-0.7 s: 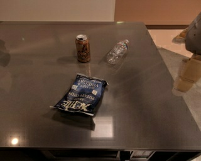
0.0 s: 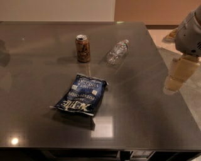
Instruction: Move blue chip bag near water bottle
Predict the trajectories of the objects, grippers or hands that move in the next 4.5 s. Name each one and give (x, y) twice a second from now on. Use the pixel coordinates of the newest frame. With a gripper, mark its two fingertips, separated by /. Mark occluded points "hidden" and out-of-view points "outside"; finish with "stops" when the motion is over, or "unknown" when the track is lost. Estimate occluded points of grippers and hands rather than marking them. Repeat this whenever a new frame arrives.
blue chip bag: (82, 95) (82, 95) (82, 95) (82, 95) (82, 95) (82, 94) (81, 90) (80, 86) stops
robot gripper: (168, 92)/(163, 40) (149, 92)/(143, 43) (131, 91)/(124, 45) (117, 99)/(108, 54) (106, 106)/(95, 62) (98, 107)/(87, 69) (95, 99)/(88, 75) (93, 91)/(90, 81) (92, 88)/(91, 83) (93, 87)/(91, 84)

